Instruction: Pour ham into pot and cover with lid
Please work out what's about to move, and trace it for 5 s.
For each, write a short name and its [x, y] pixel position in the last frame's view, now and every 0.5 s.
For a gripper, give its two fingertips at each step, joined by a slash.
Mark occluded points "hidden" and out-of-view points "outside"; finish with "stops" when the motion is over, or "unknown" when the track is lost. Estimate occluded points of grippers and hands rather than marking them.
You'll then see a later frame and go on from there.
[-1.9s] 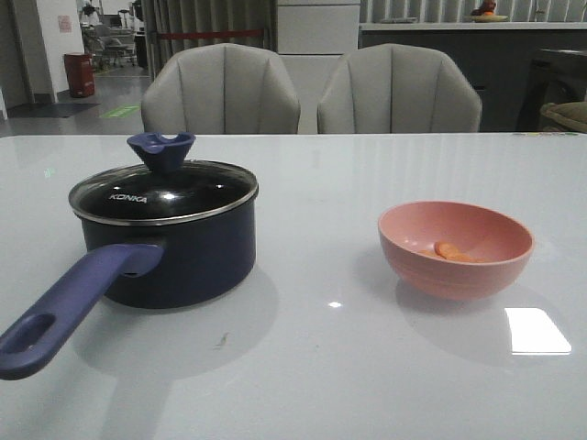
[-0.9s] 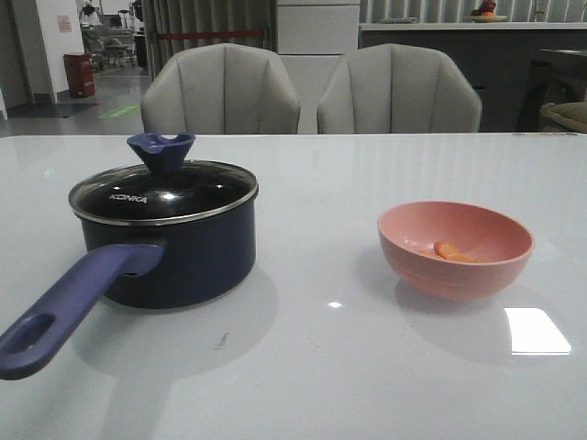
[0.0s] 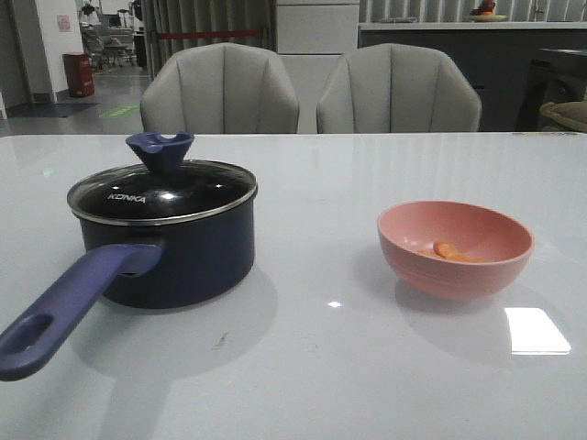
left gripper: outside outside outside outside [27, 89]/[126, 94] [93, 105]/[192, 111] [107, 135]/[205, 141] [118, 155]/[215, 160] [121, 161]/[213, 167] [124, 164]/[209, 170] [126, 162]/[204, 167]

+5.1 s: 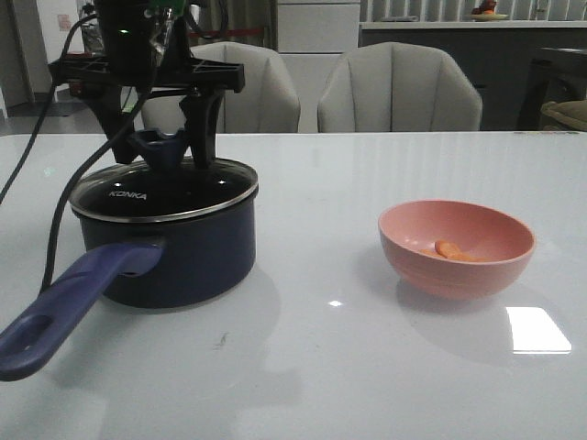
glass lid with blue knob: [164, 184] [83, 107] [2, 144] [11, 243] [14, 275] stops
left gripper: [126, 161]/[204, 167] [39, 77]/[123, 84] outside outside outside outside outside outside outside outside outside

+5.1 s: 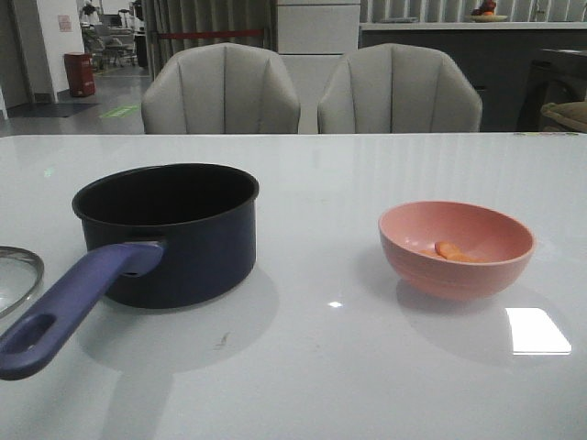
pink bowl: [456, 249] [456, 249] [456, 249] [452, 247] [405, 199] [300, 95] [147, 52] [151, 61] [149, 77] [146, 64] [191, 56]
ham slices: [451, 256] [451, 256] [451, 256] [447, 255] [398, 208] [293, 108] [147, 84] [162, 108] [188, 181] hidden hidden
right gripper: outside outside [554, 195]/[580, 201] [500, 227]/[542, 232] [450, 205]/[471, 210] [345, 100]/[366, 105] [199, 44]/[219, 52] [173, 82]/[187, 91] [182, 122]/[197, 133] [171, 93]/[186, 107] [246, 48]/[265, 53]

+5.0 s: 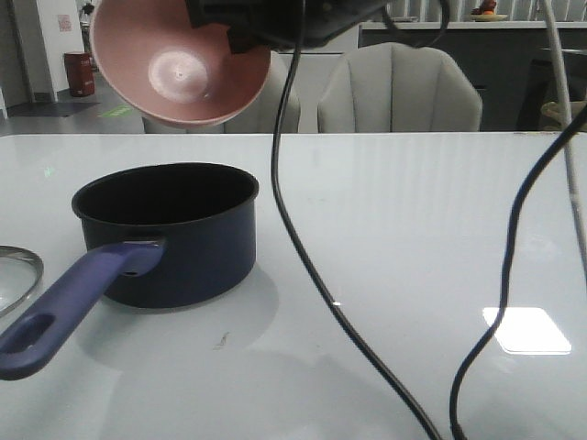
pink bowl: [180, 55] [390, 71] [422, 137] [453, 203] [478, 254] stops
right gripper: [236, 47]/[255, 51] [433, 69]/[455, 75] [464, 120]/[492, 123] [494, 170]/[529, 170] [518, 210]/[558, 207] outside outside outside outside outside outside

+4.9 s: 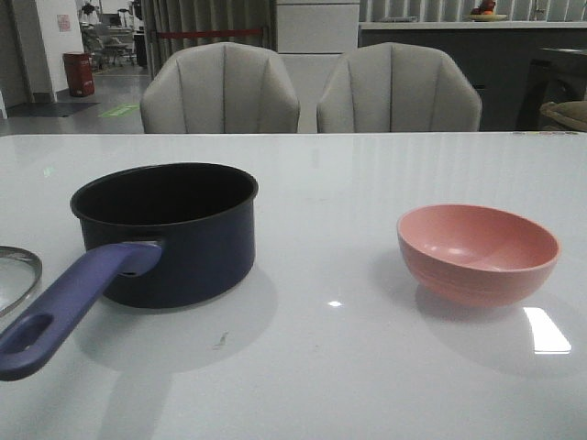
glass lid with blue knob: [15, 278] [15, 278] [15, 278] [15, 278] [15, 277] [15, 228] [18, 150] [99, 150] [140, 163] [146, 178] [153, 179]
left gripper: outside outside outside [0, 254]/[0, 263] outside outside outside [58, 126]/[125, 134] [100, 138]/[171, 149] [114, 151]/[184, 161] [122, 153]/[192, 162]

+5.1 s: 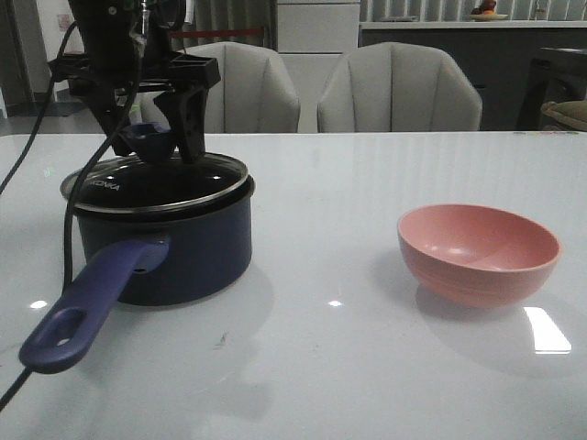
left gripper: [123, 153]/[194, 162] [129, 160]/[201, 166] [121, 165]/[199, 175] [99, 85]/[186, 93] [17, 44]/[91, 49] outside outside outside outside outside outside

